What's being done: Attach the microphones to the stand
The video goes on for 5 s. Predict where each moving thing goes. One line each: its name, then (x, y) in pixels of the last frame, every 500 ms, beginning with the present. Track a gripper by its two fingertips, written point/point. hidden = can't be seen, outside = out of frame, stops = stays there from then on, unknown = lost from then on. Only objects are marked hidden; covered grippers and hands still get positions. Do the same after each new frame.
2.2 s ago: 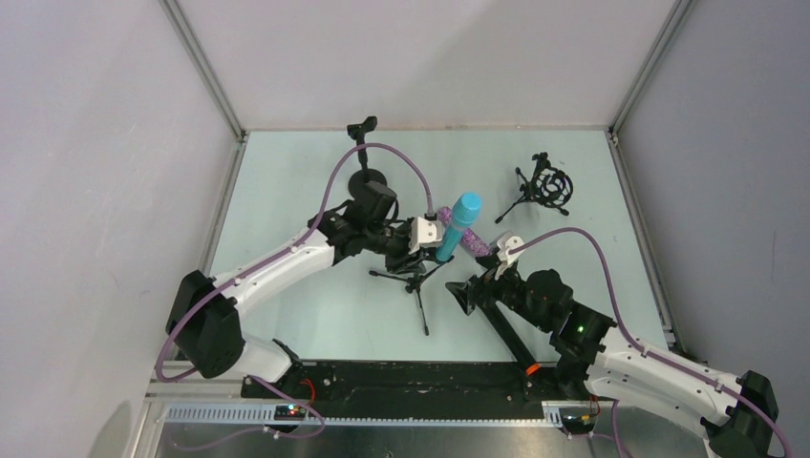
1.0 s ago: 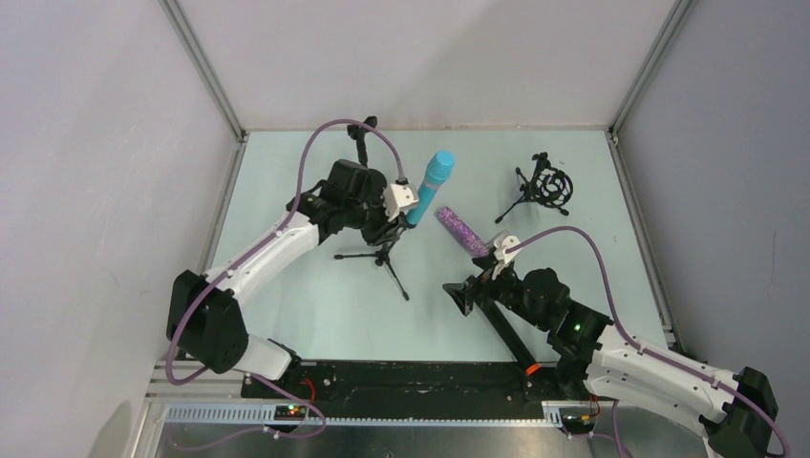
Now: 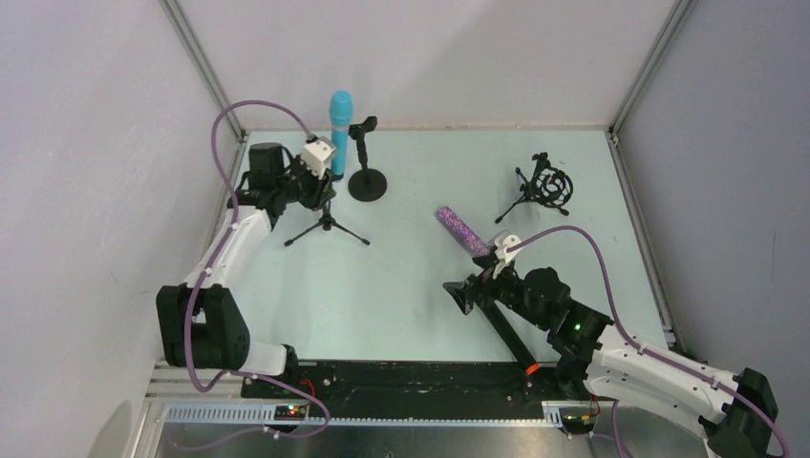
blue microphone: (339, 133) (307, 116) (294, 105) (348, 108) (409, 138) (424, 146) (430, 148) (436, 150) (440, 152) (441, 156) (440, 161)
black tripod stand with clip: (327, 210) (307, 202) (302, 196) (338, 197) (378, 223) (389, 231) (394, 234) (398, 238) stops
robot's left gripper: (325, 184)/(335, 192) (292, 170)/(304, 176) (292, 161)/(304, 165) (327, 159)/(339, 168) (386, 184)/(394, 196) (407, 200)/(414, 211) (413, 204)/(420, 215) (415, 203)/(422, 215) (416, 203)/(422, 215) (415, 205)/(421, 218) (415, 211)/(420, 225)
robot's right gripper: (444, 284)/(472, 259) (445, 283)/(473, 259) (443, 285)/(471, 261) (439, 283)/(466, 260) (436, 280)/(464, 258) (422, 260)/(450, 241) (400, 239)/(427, 224) (389, 231)/(407, 221) (397, 226)/(398, 225) (395, 229)/(398, 228) (391, 234)/(395, 232)

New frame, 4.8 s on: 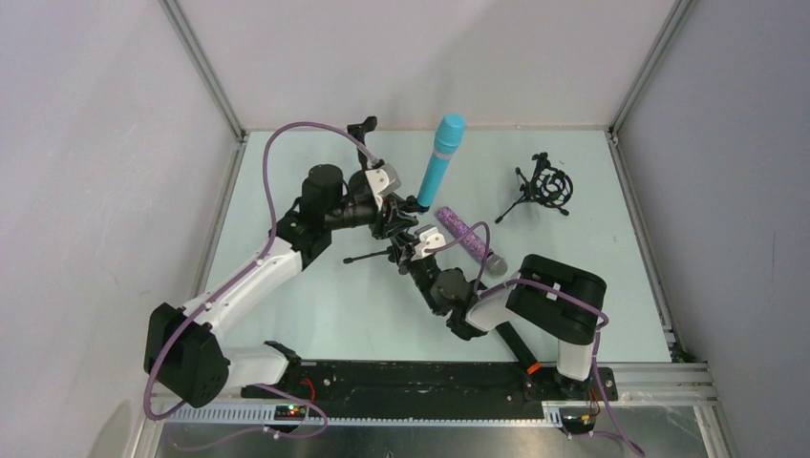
blue microphone: (440, 159) (440, 163) (425, 156) (421, 159) (418, 157) (404, 149) (404, 154) (407, 154) (390, 145) (390, 151) (401, 160)
robot's left gripper: (414, 208)/(419, 221) (415, 213)/(419, 227) (403, 208)/(411, 220) (402, 212)/(410, 223) (405, 218)/(410, 232) (390, 206)/(400, 214) (394, 214)/(403, 224) (398, 215)/(405, 227) (382, 201)/(393, 209) (383, 208)/(393, 216) (397, 219)/(400, 236)
robot's right gripper: (392, 231)/(395, 229) (393, 235)/(396, 233) (389, 237)/(393, 235) (388, 242)/(391, 240) (389, 247)/(391, 244) (384, 244)/(388, 242) (387, 248)/(390, 246) (389, 249)/(391, 247) (382, 241)/(385, 239) (383, 249)/(386, 246) (390, 266)/(392, 262)

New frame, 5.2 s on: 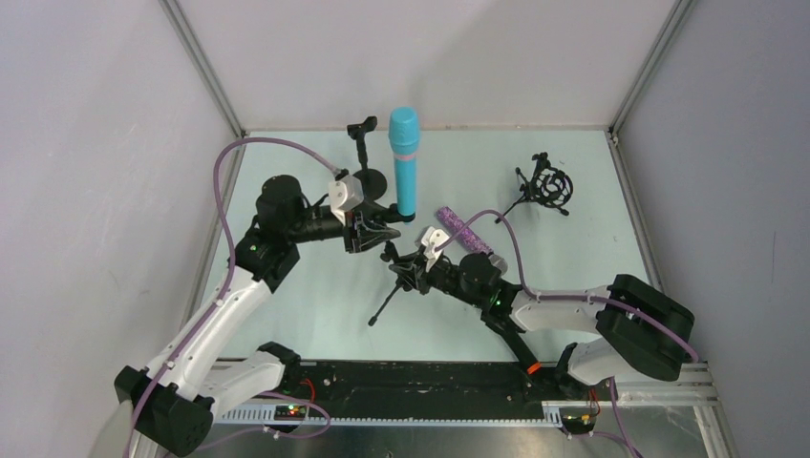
blue microphone: (405, 162) (392, 144) (382, 130) (378, 124) (330, 104) (285, 101) (264, 109) (262, 110) (261, 114) (259, 120) (259, 120)
black tripod stand with clip: (397, 258) (395, 248) (391, 234) (384, 226) (353, 209) (317, 208) (292, 218) stops
robot's left gripper: (396, 214)/(400, 230) (384, 201)/(392, 213) (381, 185)/(389, 199) (372, 177)/(383, 190) (331, 162)/(345, 170) (280, 160)/(296, 163) (265, 171)/(280, 173) (266, 170)/(281, 173) (264, 169)/(282, 172) (245, 153)/(284, 161) (224, 151)/(269, 155)
robot's right gripper: (391, 263)/(393, 260) (393, 257)/(396, 255) (388, 267)/(414, 242) (394, 264)/(420, 238) (398, 267)/(424, 241) (405, 271)/(431, 247) (413, 275)/(438, 251) stops

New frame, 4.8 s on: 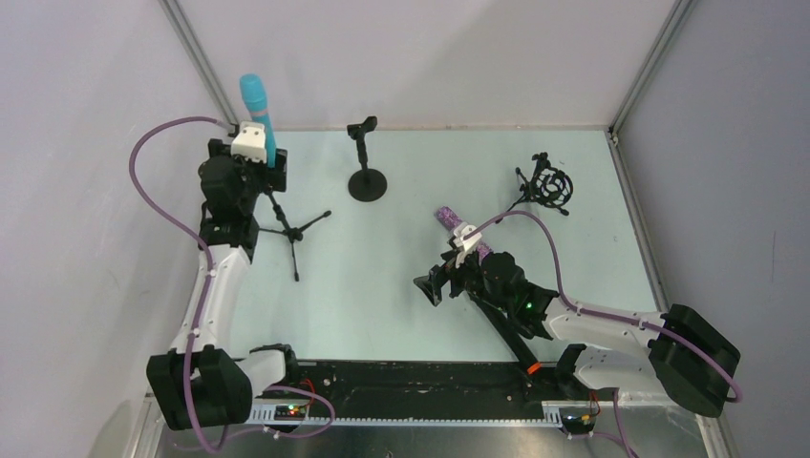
black tripod stand with shock mount: (539, 187) (539, 187) (539, 187) (539, 187) (539, 187) (539, 187) (539, 187) (539, 187) (539, 187) (535, 183) (531, 161)
robot's left gripper: (236, 154)/(278, 160) (218, 151)/(266, 153) (268, 146)/(314, 163) (347, 161)/(380, 188) (373, 174)/(401, 200) (385, 182)/(411, 210) (387, 183)/(412, 212) (392, 186)/(417, 216) (396, 190)/(419, 220) (401, 190)/(423, 221) (402, 192)/(424, 223)
robot's right gripper: (415, 278)/(441, 255) (416, 277)/(442, 254) (433, 257)/(460, 242) (457, 237)/(485, 232) (513, 189)/(546, 195) (556, 187)/(586, 206) (553, 194)/(570, 217) (542, 182)/(550, 201) (537, 176)/(537, 190) (533, 174)/(531, 182) (521, 148)/(523, 153)

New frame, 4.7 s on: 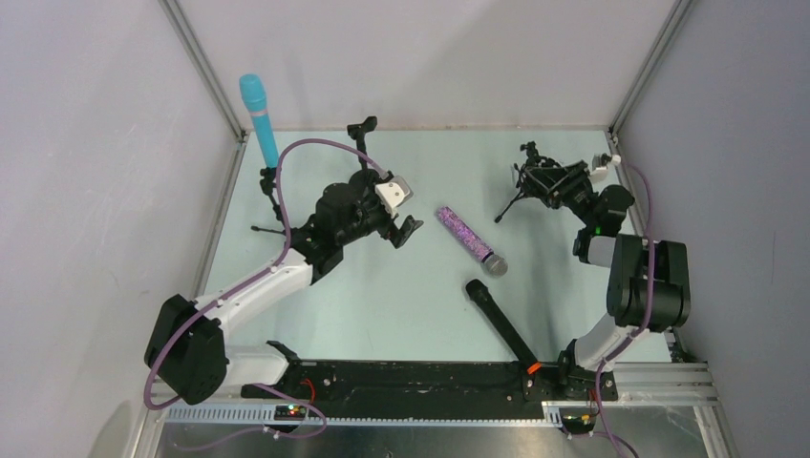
black tripod stand with shock mount: (533, 180) (529, 149) (490, 150) (443, 187) (406, 217) (391, 228) (389, 231) (389, 238) stops
robot's left gripper: (402, 191)/(423, 222) (401, 190)/(422, 221) (363, 168)/(396, 194) (332, 164)/(370, 183) (298, 162)/(340, 170) (292, 160)/(335, 167) (294, 160)/(337, 167) stops
robot's right gripper: (527, 168)/(527, 176) (518, 138)/(521, 143) (490, 130)/(493, 132) (432, 180)/(435, 183) (404, 203)/(403, 207) (394, 208)/(392, 217) (402, 207)/(397, 220) (402, 211)/(399, 230) (403, 222)/(409, 239) (425, 218)/(435, 233) (461, 212)/(477, 224)

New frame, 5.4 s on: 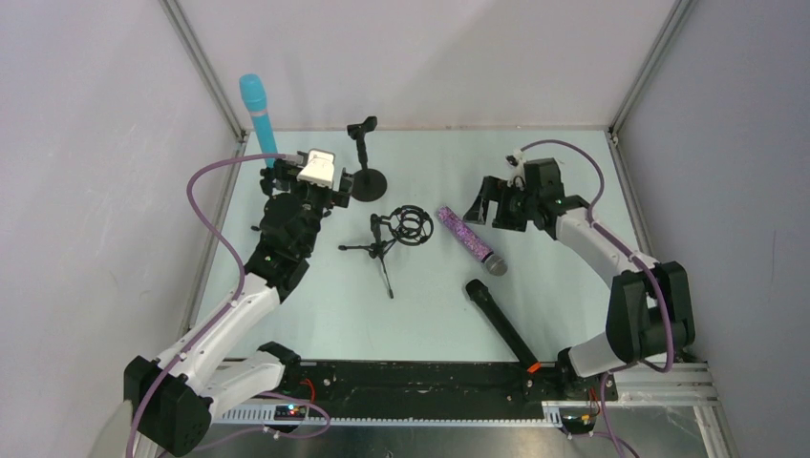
purple glitter microphone: (472, 242) (472, 242) (471, 242) (470, 243) (479, 231) (485, 204) (480, 210) (461, 238) (447, 258) stops
robot's left gripper: (300, 157)/(343, 167) (302, 157)/(345, 168) (304, 157)/(346, 168) (304, 157)/(346, 168) (305, 157)/(347, 168) (306, 156)/(348, 168) (309, 156)/(351, 169) (327, 153)/(367, 172) (359, 149)/(392, 176) (416, 184)/(429, 210) (453, 234)/(454, 253)
robot's right gripper: (465, 218)/(492, 224) (453, 224)/(483, 221) (447, 231)/(473, 224) (457, 228)/(467, 224) (463, 222)/(475, 219) (474, 176)/(487, 175) (468, 194)/(479, 184) (440, 245)/(446, 226) (427, 275)/(426, 263) (435, 277)/(431, 274) (429, 282)/(424, 280)

